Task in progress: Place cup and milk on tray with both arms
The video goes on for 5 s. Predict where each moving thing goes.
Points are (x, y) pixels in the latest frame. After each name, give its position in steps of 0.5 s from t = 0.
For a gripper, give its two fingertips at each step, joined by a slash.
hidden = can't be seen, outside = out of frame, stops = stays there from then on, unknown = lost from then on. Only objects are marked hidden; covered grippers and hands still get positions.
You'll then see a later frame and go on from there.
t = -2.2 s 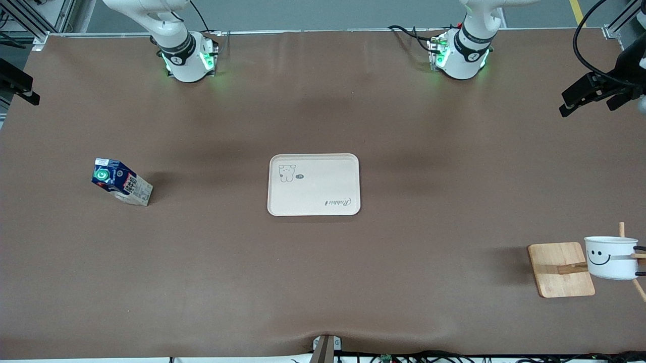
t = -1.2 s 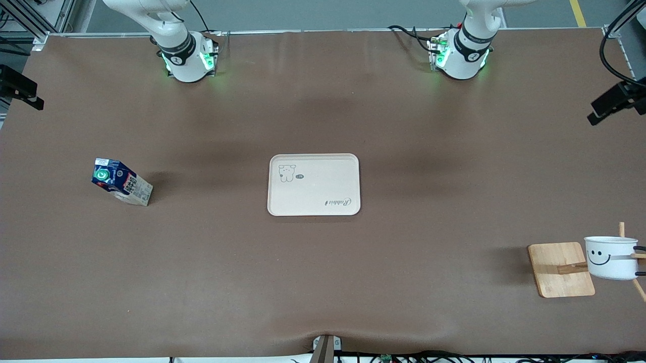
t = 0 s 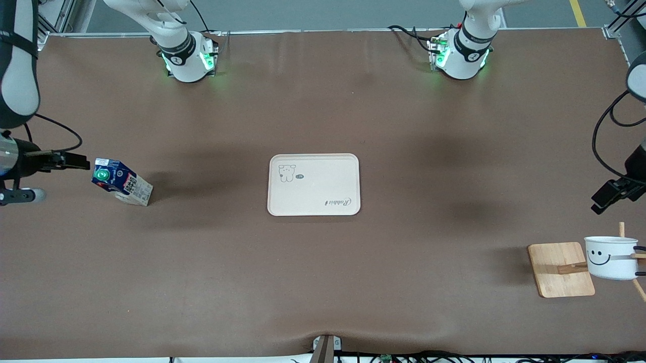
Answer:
blue and white milk carton: (122, 183) (122, 183) (123, 179) (124, 176) (125, 173) (190, 168) (243, 167) (281, 174) stops
robot's left gripper: (597, 212)/(628, 200) (586, 232)/(615, 220) (583, 242)/(607, 231) (588, 244)/(608, 235) (588, 248)/(606, 241) (589, 251)/(603, 246) (589, 252)/(599, 248) (589, 252)/(594, 250) (588, 252)/(591, 251) (589, 252)/(592, 252) (579, 253)/(582, 253)
robot's right gripper: (50, 168)/(87, 166) (79, 177)/(110, 176) (86, 173)/(116, 175) (95, 170)/(123, 174) (98, 162)/(122, 164) (153, 155)/(177, 151) (238, 149)/(262, 149) (267, 162)/(288, 164) (273, 162)/(294, 163) (269, 163)/(290, 165) (264, 163)/(294, 165)

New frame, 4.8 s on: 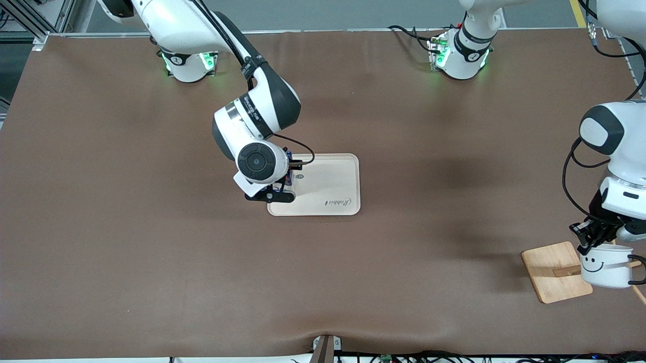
white smiley cup: (609, 266) (605, 263) (602, 258) (584, 251) (535, 236) (476, 218) (424, 202) (387, 189) (350, 176) (346, 172) (350, 170)
robot's left gripper: (583, 253)/(586, 252) (578, 250)/(581, 249) (578, 243)/(581, 243) (562, 234)/(565, 234) (525, 221)/(528, 221) (465, 202)/(468, 201) (395, 180)/(398, 179) (356, 164)/(358, 164) (332, 159)/(334, 159) (334, 157)/(336, 158) (343, 152)/(345, 154)
robot's right gripper: (267, 163)/(291, 165) (263, 164)/(293, 166) (238, 163)/(271, 166) (157, 153)/(194, 162) (67, 141)/(106, 148) (52, 120)/(92, 126) (28, 123)/(70, 123) (20, 122)/(62, 123) stops

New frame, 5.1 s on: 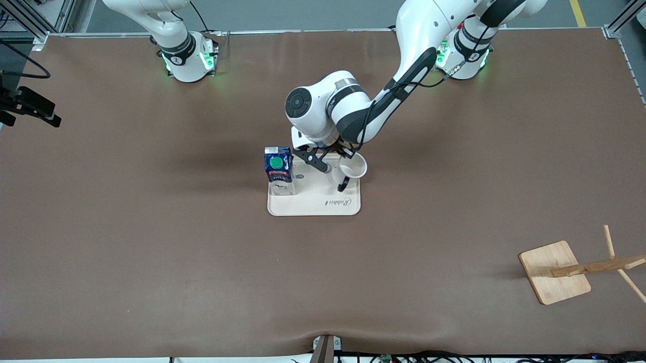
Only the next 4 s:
robot's left gripper: (342, 152)/(345, 154) (335, 153)/(342, 157) (328, 146)/(353, 158) (397, 150)/(436, 155) (503, 147)/(546, 140) (542, 141)/(586, 131) (550, 129)/(595, 122) (547, 118)/(590, 111) (553, 115)/(596, 110)

